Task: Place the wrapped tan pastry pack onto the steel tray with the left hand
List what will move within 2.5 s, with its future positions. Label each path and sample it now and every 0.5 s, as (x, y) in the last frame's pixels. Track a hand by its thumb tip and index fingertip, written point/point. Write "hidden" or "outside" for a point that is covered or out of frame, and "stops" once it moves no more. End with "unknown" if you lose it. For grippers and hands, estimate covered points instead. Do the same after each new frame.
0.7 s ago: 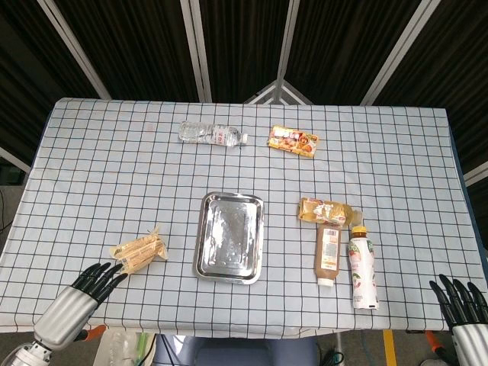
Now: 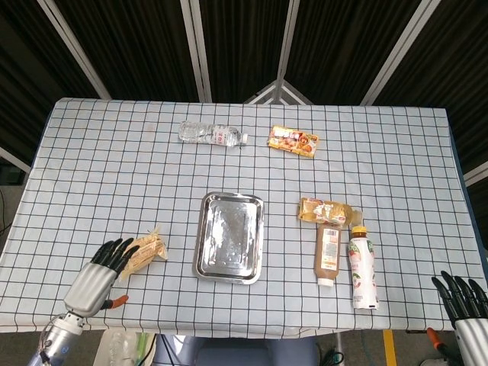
wrapped tan pastry pack: (140, 252) (140, 252) (141, 249) (183, 238) (222, 236) (228, 240)
left robot hand: (127, 297)/(139, 246) (136, 274)/(142, 226) (134, 268)/(138, 238) (172, 257)/(181, 226) (210, 252)/(223, 216) (217, 255)/(234, 211)
right robot hand: (429, 329)/(432, 278) (432, 318)/(438, 268) (433, 320)/(439, 269) (435, 320)/(442, 268) (441, 317)/(450, 266) (439, 319)/(448, 267)

